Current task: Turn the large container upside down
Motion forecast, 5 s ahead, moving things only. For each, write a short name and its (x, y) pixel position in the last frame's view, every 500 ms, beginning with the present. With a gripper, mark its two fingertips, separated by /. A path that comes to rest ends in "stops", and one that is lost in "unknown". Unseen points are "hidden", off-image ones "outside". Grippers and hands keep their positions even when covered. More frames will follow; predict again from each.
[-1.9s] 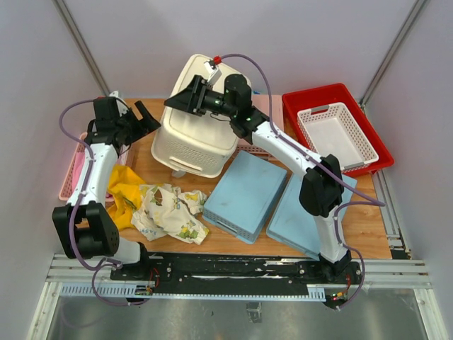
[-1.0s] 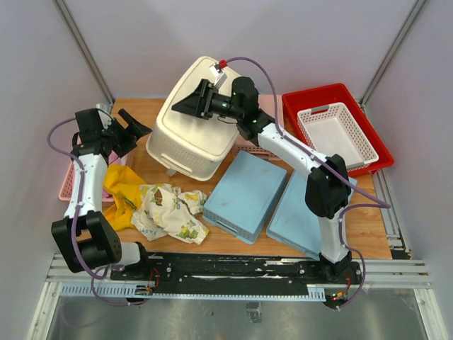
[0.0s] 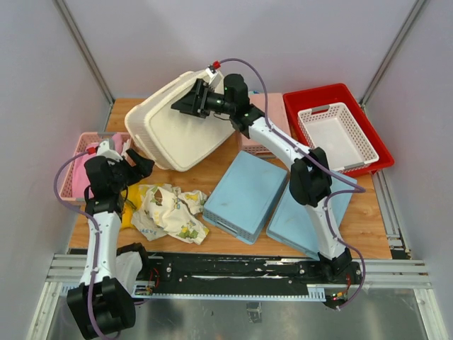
large cream laundry basket: (183, 119) (184, 117) (185, 116) (186, 117) (192, 113) (194, 113) (194, 114) (194, 114) (194, 114) (195, 110) (194, 107)
robot's left gripper: (136, 169)/(153, 161) (124, 146)/(143, 138) (117, 118)/(134, 106) (130, 116)/(144, 104) (143, 122)/(155, 111) (123, 132)/(146, 123) (139, 165)/(164, 169) (149, 157)/(171, 166) (152, 155)/(170, 163) (160, 148)/(166, 151) (164, 148)/(170, 149)
robot's right gripper: (173, 105)/(181, 109) (195, 110)/(203, 115) (222, 138)/(231, 144) (215, 140)/(222, 148) (219, 129)/(226, 138) (235, 109)/(242, 117) (243, 106)/(250, 114) (247, 102)/(253, 111) (248, 103)/(253, 112) (250, 103)/(256, 111) (252, 102)/(259, 110)

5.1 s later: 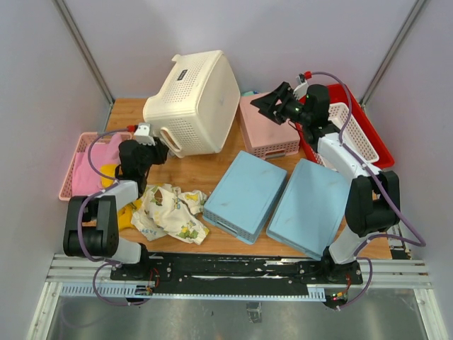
large cream laundry basket: (193, 106) (182, 103) (201, 108) (200, 108) (199, 108) (197, 107) (191, 100) (196, 94) (188, 94) (183, 96) (178, 97)
robot's left gripper: (163, 146)/(169, 147) (166, 156)/(174, 147) (158, 164)/(169, 148) (149, 131)/(164, 119) (155, 123)/(168, 114) (164, 115)/(165, 114) (158, 121)/(158, 121) (160, 140)/(160, 140) (155, 142)/(155, 142) (152, 147)/(153, 146) (152, 148)/(153, 148)
robot's right gripper: (252, 102)/(259, 110) (233, 116)/(242, 122) (218, 115)/(229, 119) (212, 113)/(224, 116) (212, 112)/(223, 116) (210, 109)/(221, 113) (200, 97)/(209, 100) (172, 104)/(180, 105) (174, 108)/(183, 107) (207, 145)/(221, 142) (185, 166)/(200, 159)

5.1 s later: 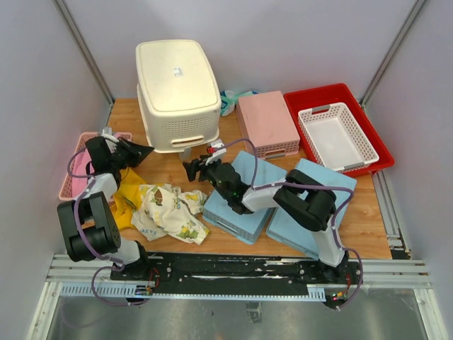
large cream laundry basket: (178, 97) (173, 96) (177, 97) (180, 100) (186, 106) (187, 105) (190, 104) (197, 101) (201, 98) (203, 95) (204, 93)
robot's left gripper: (153, 149)/(153, 148) (152, 151)/(153, 150) (152, 149)/(152, 148) (151, 145)/(151, 145) (151, 146)/(151, 146) (152, 152)/(158, 142) (169, 143)/(171, 134) (187, 121)/(187, 120) (196, 113)/(195, 112) stops
robot's right gripper: (184, 163)/(199, 156) (178, 153)/(189, 148) (184, 151)/(184, 151) (198, 145)/(198, 144) (195, 146)/(212, 138) (199, 150)/(217, 145) (214, 151)/(231, 149) (210, 155)/(224, 156) (202, 151)/(211, 155) (195, 145)/(204, 148) (208, 146)/(219, 146)

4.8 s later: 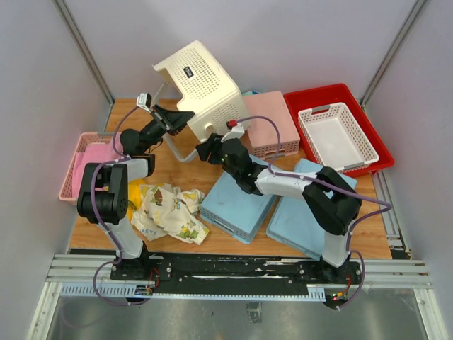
large cream laundry basket: (204, 93) (199, 96) (178, 115) (174, 125) (173, 122) (172, 118) (164, 113) (152, 112) (145, 111) stops
blue basket: (242, 197) (242, 197) (242, 197) (242, 197) (242, 197) (242, 197) (242, 197) (242, 197) (242, 197) (242, 197) (236, 211)
robot's left gripper: (195, 113)/(194, 113) (193, 121)/(192, 119) (188, 156)/(187, 154) (190, 171)/(187, 161) (178, 157)/(185, 142) (158, 161)/(173, 147) (149, 142)/(166, 131) (155, 141)/(172, 134) (181, 142)/(201, 141) (248, 155)/(267, 158) (263, 167)/(281, 169)
robot's right gripper: (199, 145)/(209, 146) (222, 144)/(234, 144) (230, 128)/(243, 129) (229, 128)/(244, 128) (227, 113)/(244, 111) (223, 129)/(237, 129) (200, 120)/(210, 122) (195, 113)/(205, 116) (247, 89)/(262, 92) (322, 150)/(338, 157) (349, 180)/(363, 194)

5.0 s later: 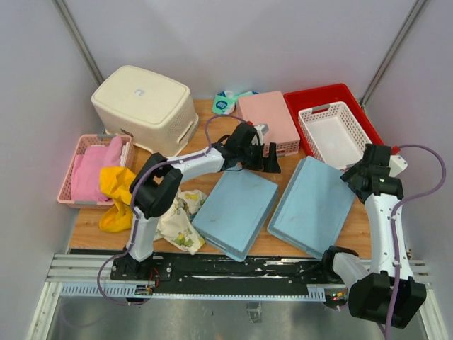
blue basket: (235, 212) (215, 222) (205, 221) (207, 220) (181, 215) (171, 211) (178, 212) (187, 213) stops
blue basket: (313, 207) (282, 210) (266, 223) (269, 223) (240, 214) (231, 204) (240, 205) (250, 205) stops
pink basket: (268, 125) (268, 125) (268, 125) (268, 125) (268, 125) (268, 125) (268, 125) (268, 125) (263, 126) (240, 130) (228, 131)
floral cloth: (172, 218) (162, 220) (155, 221) (154, 222) (142, 221) (138, 221) (140, 222) (143, 222) stops
robot's left gripper: (262, 169)/(280, 171) (229, 167)/(249, 167) (217, 166)/(239, 170) (213, 195)/(236, 197) (218, 167)/(241, 165) (219, 159)/(243, 156) (227, 155)/(251, 155) (231, 130)/(254, 128) (225, 138)/(248, 136) (227, 143)/(249, 141) (228, 143)/(250, 141)
robot's right gripper: (348, 181)/(362, 195) (308, 183)/(319, 192) (289, 197)/(301, 204) (291, 210)/(306, 216) (256, 208)/(270, 213) (239, 193)/(254, 197) (277, 183)/(295, 188) (283, 126)/(302, 131) (275, 120)/(291, 125) (249, 136)/(261, 139) (245, 136)/(258, 139)

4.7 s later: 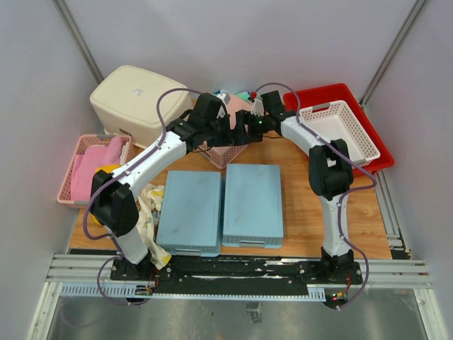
white perforated basket: (338, 137) (338, 137) (338, 137) (340, 119) (342, 89) (288, 107) (288, 112) (295, 127) (295, 131) stops
robot's left gripper: (227, 143)/(249, 141) (229, 142)/(251, 140) (237, 147)/(259, 147) (236, 149)/(258, 149) (234, 144)/(256, 145) (226, 131)/(248, 132) (235, 132)/(256, 133) (256, 123)/(275, 124) (268, 128)/(287, 130) (278, 128)/(298, 130) (294, 134)/(314, 138)
robot's right gripper: (230, 139)/(242, 141) (280, 123)/(297, 125) (305, 138)/(317, 135) (315, 145)/(315, 144) (324, 98)/(325, 98) (292, 102)/(292, 102) (305, 107)/(305, 107) (317, 121)/(322, 130) (320, 136)/(335, 144) (343, 159)/(358, 170) (339, 162)/(353, 173)

